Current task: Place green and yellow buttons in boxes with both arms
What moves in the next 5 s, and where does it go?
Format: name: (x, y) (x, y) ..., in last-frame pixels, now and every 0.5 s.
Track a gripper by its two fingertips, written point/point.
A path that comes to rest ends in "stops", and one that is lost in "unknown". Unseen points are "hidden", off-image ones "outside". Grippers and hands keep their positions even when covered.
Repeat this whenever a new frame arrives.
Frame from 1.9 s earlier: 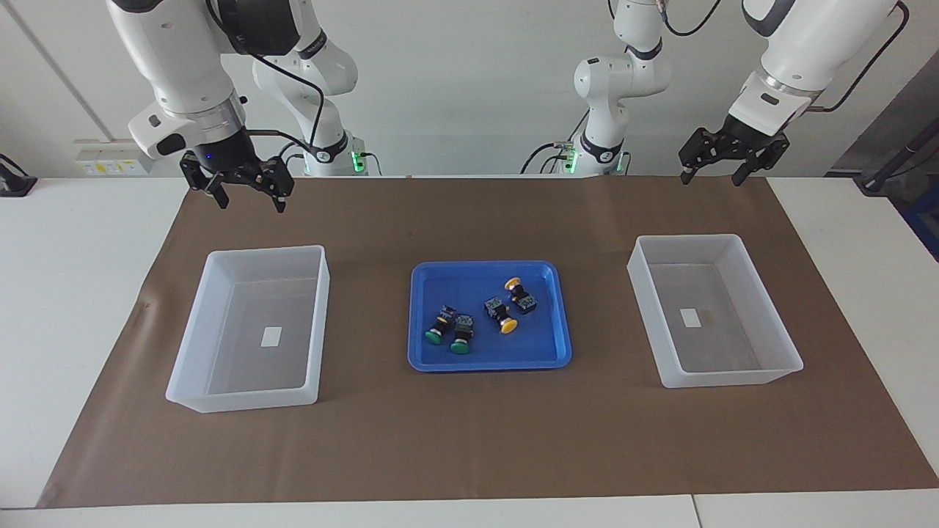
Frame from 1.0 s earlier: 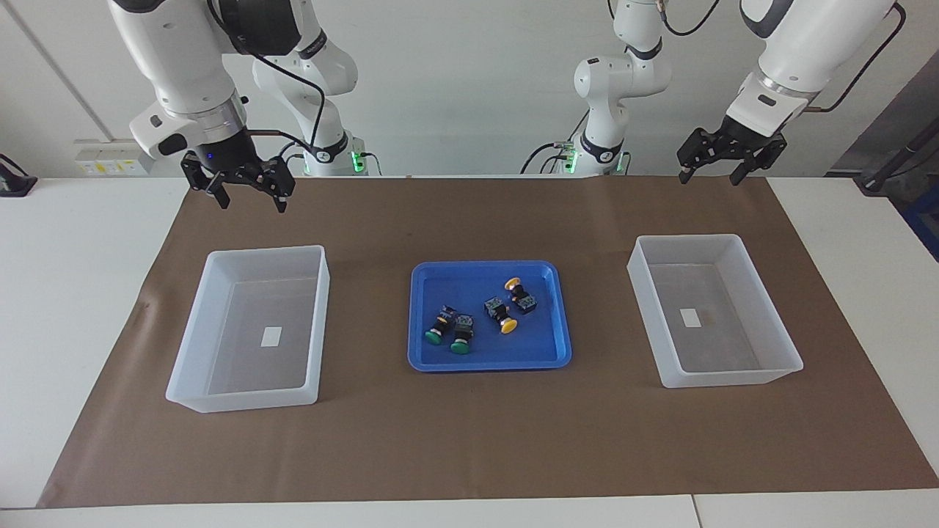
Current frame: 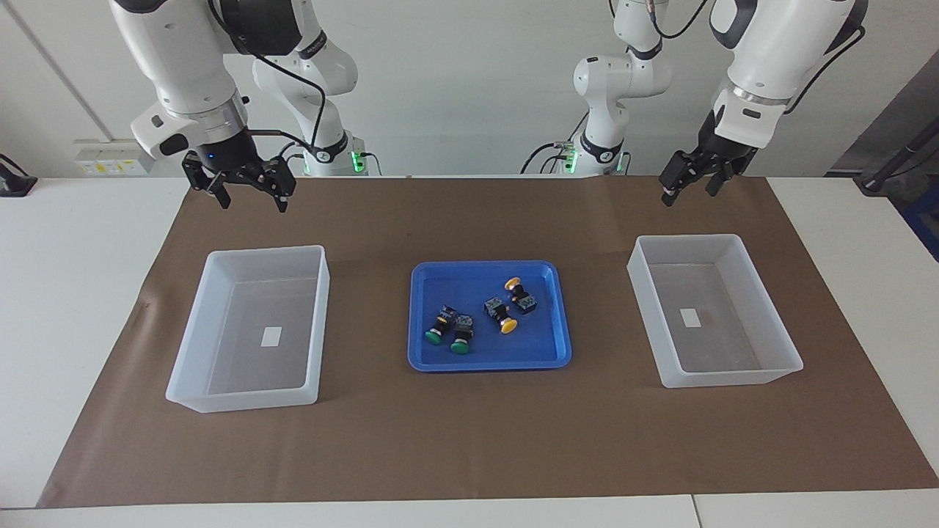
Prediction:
green push button: (440, 326) (440, 326) (440, 326) (440, 326) (440, 326) (440, 326) (440, 326) (441, 324) (441, 326) (383, 332) (300, 331)
yellow push button: (519, 295) (519, 295) (519, 295) (519, 295) (519, 295) (534, 294) (589, 279) (668, 277) (688, 289) stops
robot's left gripper: (671, 201)/(713, 192) (617, 248)/(648, 228) (549, 290)/(575, 266) (516, 309)/(541, 286) (516, 310)/(533, 294) (531, 309)/(542, 298) (597, 293)/(608, 281) (673, 288)/(684, 277) (692, 307)/(704, 299) (687, 304)/(701, 299) (676, 302)/(695, 295)
robot's right gripper: (228, 205)/(281, 208) (232, 209)/(285, 212) (300, 246)/(348, 254) (368, 289)/(411, 300) (399, 304)/(440, 315) (422, 313)/(459, 323) (424, 319)/(453, 327) (436, 322)/(449, 325) (439, 323)/(452, 326) (380, 331)/(395, 334) (278, 322)/(296, 323)

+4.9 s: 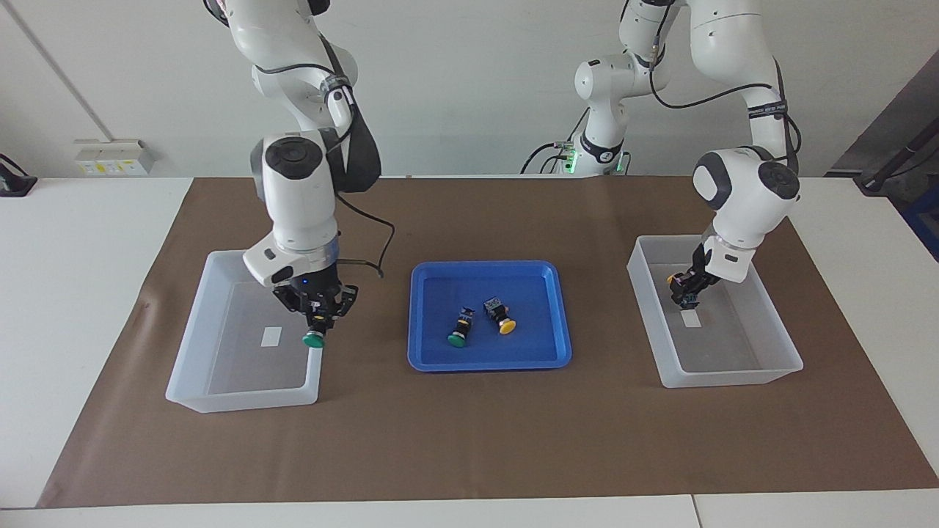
green push button: (315, 329) (246, 339) (244, 359) (242, 371) stops
yellow push button: (500, 315) (500, 315) (500, 315) (500, 315) (500, 315) (500, 315) (500, 315) (500, 315) (501, 315) (520, 313) (608, 302)
robot's left gripper: (678, 302)/(693, 296) (684, 302)/(716, 291) (675, 282)/(712, 272) (573, 283)/(609, 269) (522, 304)/(552, 286) (493, 318)/(522, 299) (489, 320)/(518, 301) (490, 320)/(516, 304) (494, 320)/(510, 309) (508, 321)/(520, 312) (599, 302)/(610, 292)
robot's right gripper: (302, 322)/(320, 323) (242, 336)/(259, 334) (238, 364)/(255, 362) (231, 373)/(258, 370) (223, 363)/(273, 358) (273, 337)/(322, 338) (306, 332)/(353, 335) (341, 327)/(386, 332) (357, 326)/(401, 332) (372, 325)/(415, 332) (401, 319)/(443, 324)

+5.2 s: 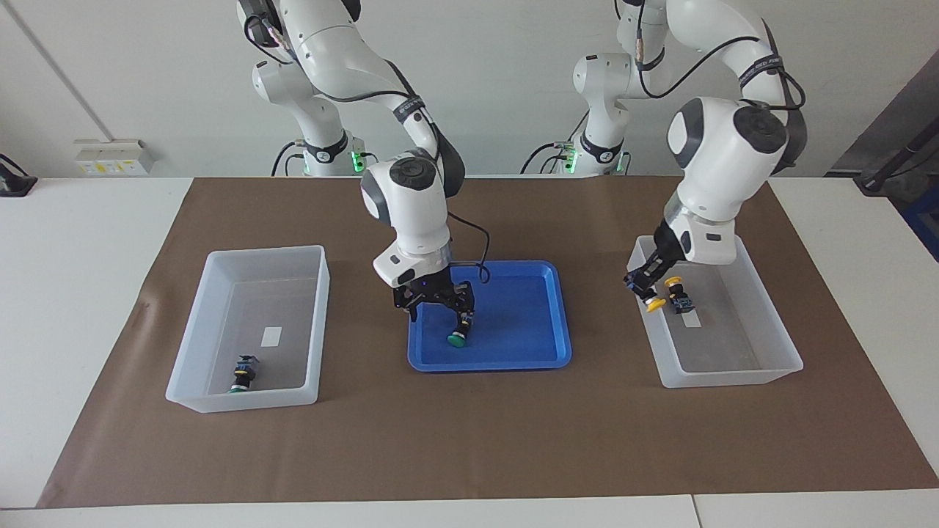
green push button: (461, 327) (461, 327) (460, 327) (441, 328) (338, 324) (284, 334) (275, 352) (268, 365) (258, 369) stops
yellow push button: (647, 293) (722, 299) (728, 318) (717, 320) (711, 323) stops
robot's left gripper: (638, 294)/(649, 283) (717, 295)/(729, 288) (724, 316)/(740, 311) (714, 318)/(730, 315) (705, 318)/(741, 310) (721, 288)/(764, 280) (676, 239)/(724, 236) (668, 216)/(715, 213) (695, 187)/(745, 184) stops
robot's right gripper: (415, 319)/(457, 322) (446, 323)/(486, 322) (445, 327)/(477, 325) (435, 329)/(450, 329) (335, 317)/(352, 318) (262, 329)/(279, 327) (263, 362)/(280, 361) (241, 369)/(268, 368) (220, 353)/(269, 353) (219, 267)/(271, 268) (217, 216)/(271, 216)

